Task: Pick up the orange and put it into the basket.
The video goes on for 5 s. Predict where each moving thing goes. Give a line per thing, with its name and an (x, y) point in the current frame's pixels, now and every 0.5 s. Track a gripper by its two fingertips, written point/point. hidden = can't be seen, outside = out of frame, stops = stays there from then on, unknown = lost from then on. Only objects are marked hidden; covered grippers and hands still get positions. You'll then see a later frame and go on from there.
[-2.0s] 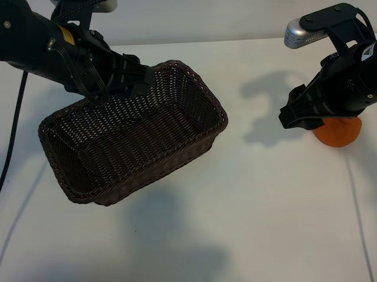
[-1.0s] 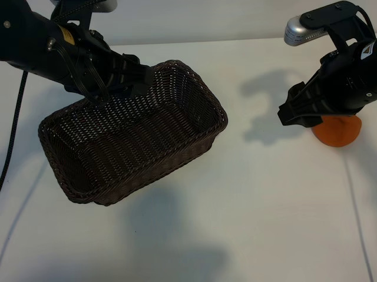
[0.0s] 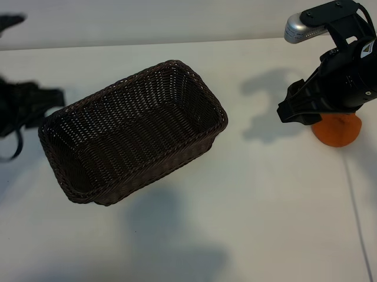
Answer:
dark brown wicker basket: (133, 132) (133, 132) (133, 132) (133, 132) (139, 130) (137, 120) (150, 96) (189, 87) (207, 98) (212, 104) (213, 103)
robot's left gripper: (1, 117)/(41, 111) (10, 172)/(42, 154) (48, 171)/(75, 155) (60, 179)/(87, 164) (75, 170)/(81, 166) (68, 150)/(75, 146) (66, 126)/(73, 123) (112, 92)/(119, 89) (145, 108)/(151, 107) (147, 113)/(153, 111) (135, 105)/(163, 97)
robot's right gripper: (283, 115)/(311, 104) (284, 116)/(312, 105) (283, 117)/(312, 106) (284, 118)/(312, 107) (284, 119)/(312, 108) (284, 120)/(312, 109) (285, 121)/(313, 110) (286, 125)/(314, 113) stops

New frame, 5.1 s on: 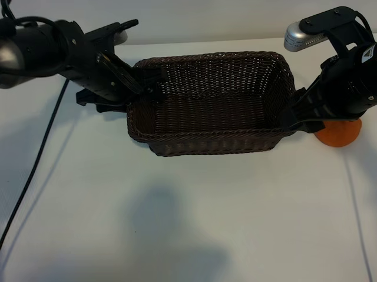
orange: (336, 125) (336, 125) (336, 125) (336, 125) (336, 125) (336, 125) (336, 125) (336, 125) (336, 125) (337, 124) (345, 105)
robot's left gripper: (133, 105)/(162, 98) (100, 83)/(133, 80) outside/(10, 55) outside outside outside outside outside stops
robot's right gripper: (286, 125)/(314, 114) (286, 126)/(314, 115) (287, 128)/(315, 117) (287, 128)/(315, 117) (287, 128)/(315, 117) (287, 127)/(315, 116) (296, 108)/(326, 98) (324, 105)/(354, 101) (324, 102)/(353, 98) (330, 116)/(352, 114) (345, 105)/(349, 105)

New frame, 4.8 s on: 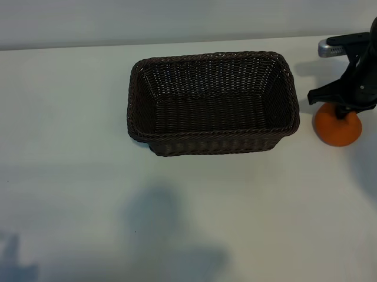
orange: (338, 123) (359, 67) (344, 68) (266, 87) (252, 95) (237, 102) (233, 108) stops
robot's right gripper: (340, 116)/(344, 116) (364, 53)/(369, 53) (344, 55)/(349, 54) (262, 70)/(266, 68) (233, 78)/(237, 76) (228, 95)/(235, 92) (221, 81)/(247, 68) (340, 28)/(368, 24) outside outside outside

